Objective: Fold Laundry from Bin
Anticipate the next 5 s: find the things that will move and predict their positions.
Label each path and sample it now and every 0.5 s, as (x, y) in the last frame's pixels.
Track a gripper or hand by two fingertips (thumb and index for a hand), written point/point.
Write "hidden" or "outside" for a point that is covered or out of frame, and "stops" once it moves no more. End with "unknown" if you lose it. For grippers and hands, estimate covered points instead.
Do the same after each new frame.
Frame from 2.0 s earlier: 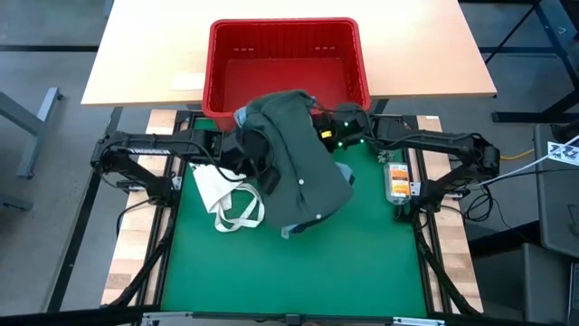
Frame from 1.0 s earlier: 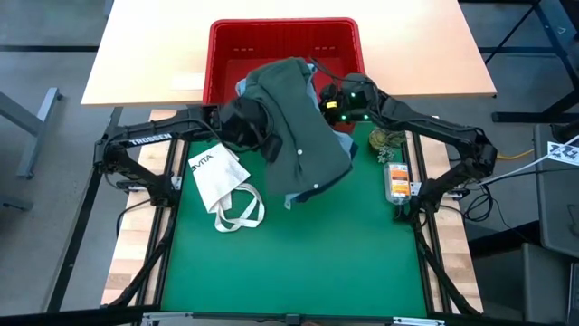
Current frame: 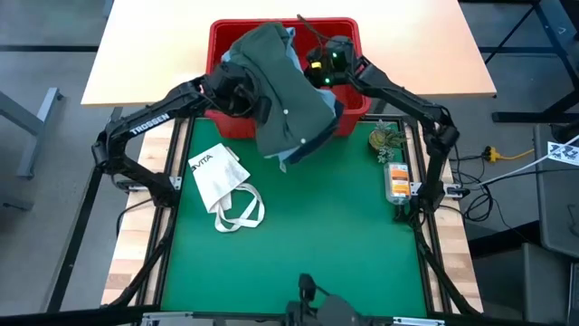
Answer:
stack of folded clothes: (283, 92) (282, 75) (286, 65) (289, 63) (289, 65) (290, 67) (290, 69) (287, 73) (285, 76) stops
left gripper: (280, 92)/(279, 89) (279, 76)/(279, 72) (284, 68)/(283, 64) (288, 68)/(287, 64) (290, 71)/(289, 68) (292, 75)/(291, 72) (292, 80)/(291, 77) (288, 87)/(288, 81) (283, 92)/(285, 84) (274, 92)/(279, 82) (263, 90)/(269, 80)
right gripper: (287, 76)/(287, 72) (288, 59)/(288, 56) (294, 51)/(294, 48) (298, 51)/(298, 47) (298, 55)/(298, 51) (299, 58)/(298, 55) (300, 60)/(299, 56) (304, 57)/(302, 53) (308, 54)/(306, 47) (314, 47)/(313, 39) (314, 48)/(312, 40)
hand on the left: outside outside outside outside outside outside outside (260, 316)/(247, 306) (255, 315)/(241, 304) (246, 318)/(233, 306) (230, 320)/(220, 308)
hand on the right: outside outside (309, 283)/(321, 272) (314, 272)/(325, 259) (313, 263)/(325, 251) (315, 256)/(327, 244) (318, 249)/(330, 237) (315, 247)/(329, 234) (315, 246)/(331, 231) (324, 241)/(341, 227) (332, 255)/(347, 238)

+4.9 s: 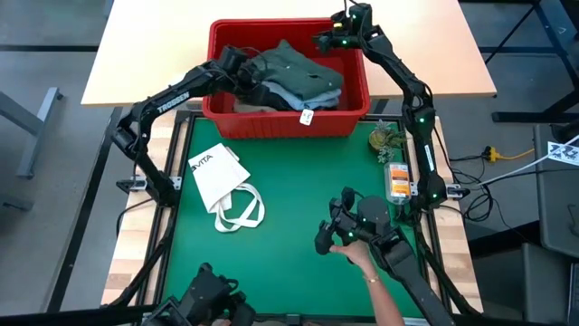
left gripper: (261, 89)/(267, 79) (273, 93)/(277, 84) (283, 96)/(286, 89) (285, 95)/(288, 90) stops
right gripper: (314, 44)/(312, 36) (313, 62)/(311, 57) (313, 80)/(310, 76) (312, 93)/(310, 90) (313, 98)/(311, 96) (310, 101)/(307, 98) (307, 102)/(304, 99) (304, 96)/(302, 94) (308, 91)/(306, 88) (303, 94)/(301, 91) (297, 97)/(295, 94)
hand on the right: (330, 248)/(346, 232) (340, 280)/(352, 265) (350, 308)/(357, 293) (359, 316)/(363, 301) (363, 317)/(369, 303) (359, 302)/(367, 288) (357, 287)/(367, 272) (361, 271)/(375, 253) (375, 257)/(391, 236) (367, 260)/(381, 240) (358, 264)/(371, 244)

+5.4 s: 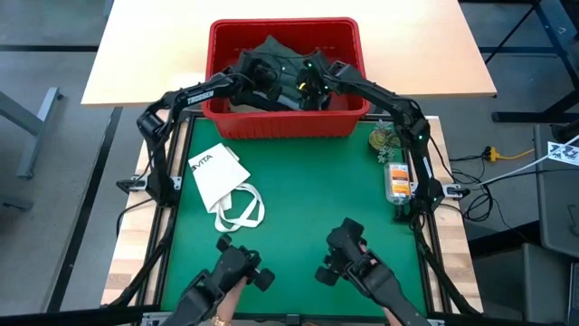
left gripper: (283, 90)/(285, 86) (284, 84)/(286, 80) (285, 78)/(287, 75) (287, 73)/(288, 69) (287, 74)/(289, 70) (285, 78)/(287, 74) (273, 44)/(275, 41) (253, 80)/(253, 76) (241, 146)/(241, 143) (246, 169)/(246, 166) (232, 177)/(232, 174)
right gripper: (293, 100)/(291, 96) (292, 93)/(290, 90) (290, 87)/(288, 83) (293, 79)/(291, 76) (298, 79)/(296, 75) (299, 84)/(298, 81) (324, 69)/(322, 65) (347, 89)/(346, 85) (371, 141)/(371, 138) (369, 173)/(369, 170) (370, 184)/(370, 181)
hand on the left: (247, 277)/(234, 266) (249, 276)/(236, 264) (251, 274)/(238, 262) (257, 265)/(244, 254) (259, 255)/(247, 244) (256, 251)/(243, 240) (238, 282)/(224, 272) outside outside outside outside
hand on the right: (352, 266)/(364, 247) (353, 265)/(364, 248) (353, 265)/(364, 248) (354, 258)/(366, 241) (354, 252)/(366, 235) (355, 254)/(366, 237) (381, 282)/(393, 265) outside outside outside outside

